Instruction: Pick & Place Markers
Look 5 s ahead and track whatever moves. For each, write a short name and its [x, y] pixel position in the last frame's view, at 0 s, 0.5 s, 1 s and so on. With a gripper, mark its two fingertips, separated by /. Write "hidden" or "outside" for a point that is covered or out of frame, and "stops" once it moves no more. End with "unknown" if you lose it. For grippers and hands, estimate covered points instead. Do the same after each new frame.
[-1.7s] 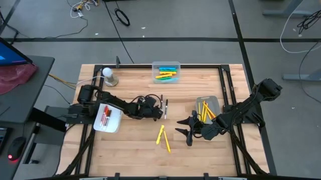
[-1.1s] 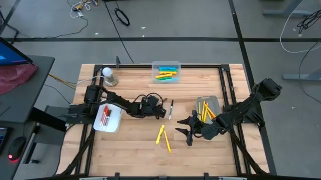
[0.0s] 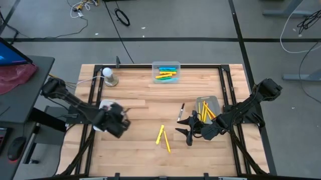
black-capped white marker: [181, 112] [186, 114] [189, 115] hidden hidden hidden hidden [185, 118] hidden [175, 120] [167, 123]
robot's left gripper: [124, 115]/[125, 115] [113, 121]/[115, 122] [112, 118]/[117, 120] [137, 114]/[140, 119] [146, 117]/[149, 123] [148, 117]/[151, 123] [149, 116]/[152, 121] [149, 115]/[152, 121] [149, 116]/[152, 122] [152, 116]/[155, 121] [163, 121]/[164, 126]
robot's right gripper: [176, 129]/[177, 122] [176, 128]/[178, 122] [175, 132]/[175, 126] [183, 130]/[181, 123] [190, 122]/[185, 118] [191, 123]/[187, 121] [188, 122]/[187, 122] [180, 125]/[177, 122] [179, 120]/[179, 120] [172, 128]/[172, 128] [171, 133]/[171, 133]

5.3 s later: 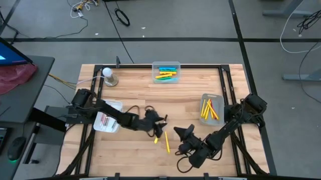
black-capped white marker: [163, 124] hidden hidden hidden hidden hidden hidden hidden [116, 122] stops
thick yellow highlighter: [159, 134] [161, 135] [159, 134] [142, 131] [126, 129] [124, 128] [122, 128] hidden [123, 128] hidden [122, 127]
robot's left gripper: [164, 119]/[167, 123] [167, 117]/[170, 122] [169, 118]/[171, 120] [172, 114]/[173, 115] [135, 106]/[136, 107] [112, 111]/[113, 111] [110, 114]/[114, 115] [130, 121]/[135, 124] [134, 134]/[134, 134] [125, 125]/[125, 125] [123, 124]/[123, 124]

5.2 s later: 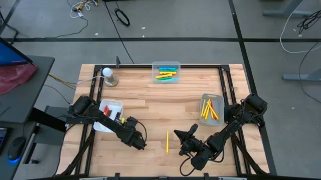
thick yellow highlighter: [122, 127] hidden hidden hidden [135, 141] [148, 140] [161, 138] [167, 137] [167, 137] [168, 128] [168, 106]
robot's left gripper: [127, 126]/[127, 126] [120, 120]/[120, 121] [124, 125]/[124, 125] [135, 131]/[136, 132] [130, 140]/[134, 148] [136, 142]/[137, 144] [153, 139]/[153, 141] [164, 137]/[164, 139] [164, 136]/[165, 139] [163, 131]/[164, 137] [153, 121]/[156, 129]
robot's right gripper: [174, 131]/[174, 131] [174, 131]/[174, 131] [174, 131]/[174, 131] [174, 131]/[174, 131] [174, 131]/[174, 131] [172, 132]/[172, 132] [172, 140]/[172, 137] [172, 141]/[172, 132] [172, 140]/[172, 135] [173, 136]/[173, 134] [179, 92]/[179, 90]

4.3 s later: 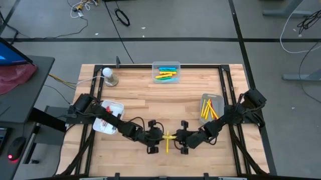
thick yellow highlighter: [168, 137] [168, 115] [169, 93] [170, 71] stops
robot's left gripper: [164, 135]/[165, 138] [153, 122]/[155, 131] [155, 119]/[157, 125] [155, 117]/[158, 124] [155, 117]/[158, 124] [154, 117]/[158, 124] [155, 117]/[158, 124] [155, 117]/[158, 124] [154, 118]/[157, 125] [154, 115]/[157, 122] [155, 114]/[159, 120]
robot's right gripper: [172, 139]/[172, 137] [179, 111]/[180, 109] [176, 75]/[176, 73] [171, 74]/[172, 71] [171, 73]/[172, 70] [172, 68]/[173, 66] [169, 70]/[170, 66] [168, 72]/[169, 69] [169, 112]/[169, 112] [167, 146]/[166, 144] [170, 145]/[165, 141]

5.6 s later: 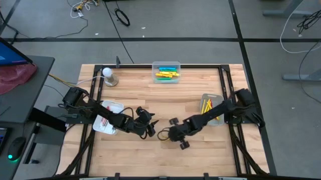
robot's left gripper: [155, 114]/[159, 120] [155, 114]/[159, 120] [155, 114]/[159, 120] [155, 114]/[159, 120] [157, 115]/[160, 121] [161, 117]/[164, 124] [162, 116]/[165, 123] [160, 112]/[160, 112] [138, 94]/[138, 94] [119, 88]/[119, 88] [112, 90]/[112, 90]
robot's right gripper: [172, 138]/[171, 137] [199, 118]/[200, 117] [212, 112]/[213, 112] [208, 112]/[209, 111] [205, 111]/[208, 108] [203, 128]/[201, 123] [202, 112]/[202, 112] [212, 106]/[212, 106] [212, 103]/[212, 103] [206, 101]/[206, 101] [201, 98]/[201, 98]

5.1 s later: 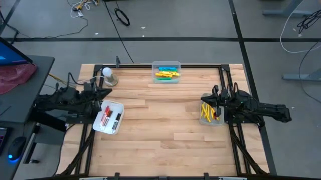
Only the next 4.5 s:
robot's left gripper: [113, 89]/[113, 89] [120, 96]/[120, 96] [124, 100]/[124, 100] [126, 103]/[126, 103] stops
robot's right gripper: [201, 99]/[201, 99] [200, 100]/[200, 100] [200, 101]/[200, 101] [200, 101]/[200, 101] [200, 101]/[200, 100] [201, 104]/[200, 104] [202, 112]/[202, 111] stops

